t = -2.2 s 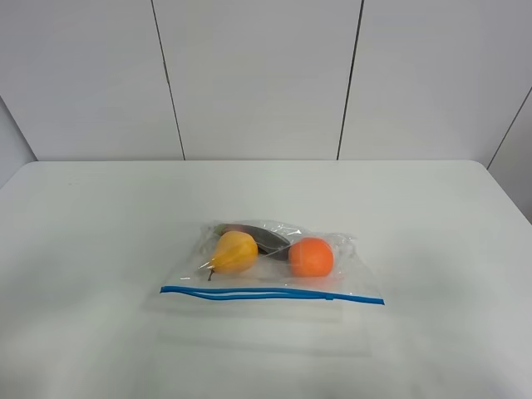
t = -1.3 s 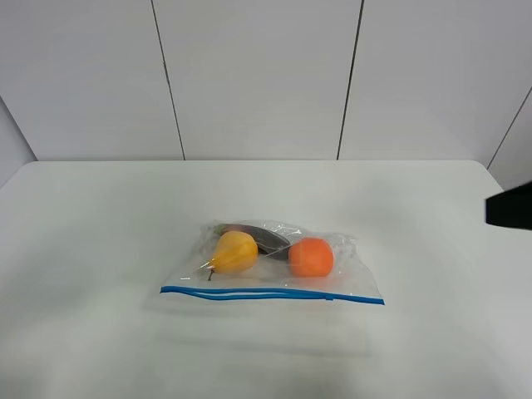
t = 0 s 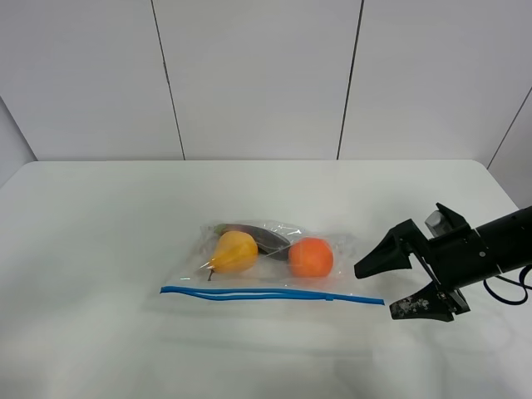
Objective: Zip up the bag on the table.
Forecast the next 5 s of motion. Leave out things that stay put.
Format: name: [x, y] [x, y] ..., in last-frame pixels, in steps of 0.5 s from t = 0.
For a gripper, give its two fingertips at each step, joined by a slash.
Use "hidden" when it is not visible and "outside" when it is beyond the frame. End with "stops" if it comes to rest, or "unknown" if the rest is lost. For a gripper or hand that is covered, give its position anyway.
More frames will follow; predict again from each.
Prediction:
clear zip bag with blue zipper containing fruit: [272, 262] [272, 262] [271, 261] [271, 261] [271, 262] [269, 261] [265, 254] [260, 247] [250, 245] [239, 245] [239, 245]
right gripper: [356, 273]/[391, 313] [350, 282]/[371, 314] [349, 283]/[361, 306] [351, 287]/[359, 303] [353, 291]/[358, 300] [353, 284]/[356, 290] [351, 262]/[353, 268] [349, 239]/[351, 245] [336, 233]/[338, 239] [322, 237]/[325, 243] [322, 237]/[325, 243]

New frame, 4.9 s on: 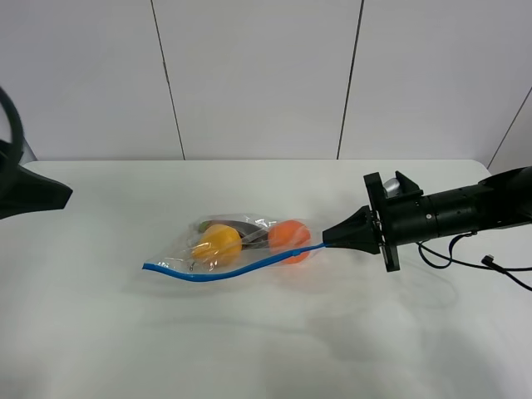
clear zip bag with blue zipper containing fruit: [239, 245] [239, 245] [239, 245] [239, 245] [239, 245] [239, 245] [239, 245] [239, 244] [239, 244] [241, 241] [250, 227]
left gripper: [70, 197]/[0, 158] [150, 204]/[125, 140] [253, 257]/[221, 188] [297, 275]/[269, 220] [295, 262]/[282, 236] [292, 252]/[288, 244] [293, 251]/[290, 247] [292, 251]/[289, 247] [289, 251]/[286, 247] [264, 246]/[262, 242] [223, 231]/[221, 226]

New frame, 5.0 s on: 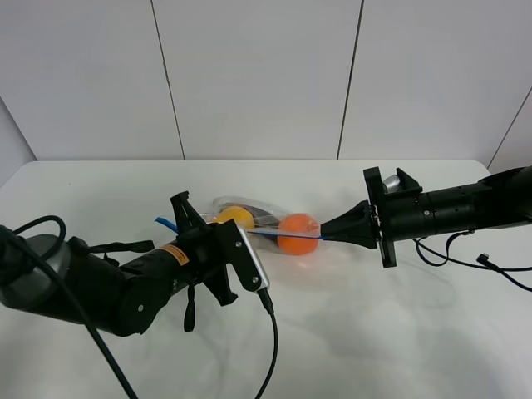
clear zip bag with blue zipper containing fruit: [249, 227] [252, 222] [251, 221] [252, 223] [252, 224] [252, 224] [252, 224] [252, 224] [252, 224] [252, 224] [259, 237]
left gripper: [226, 232]/[224, 228] [190, 215]/[187, 211] [166, 214]/[162, 206] [154, 225]/[147, 208] [131, 220]/[122, 204] [115, 218]/[81, 215] [96, 232]/[41, 236] [44, 308]/[2, 309] outside outside outside
right gripper: [320, 229]/[322, 236] [319, 228]/[321, 234] [319, 227]/[321, 234] [320, 230]/[322, 236] [321, 231]/[323, 238] [321, 231]/[323, 238] [321, 231]/[323, 238] [321, 231]/[323, 238] [321, 231]/[323, 238] [321, 231]/[323, 238] [317, 233]/[337, 271]

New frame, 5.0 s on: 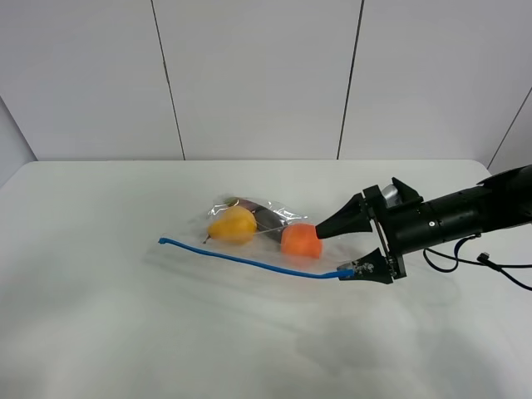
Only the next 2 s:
right gripper: [317, 233]/[338, 274] [369, 246]/[415, 259] [412, 234]/[469, 228] outside outside

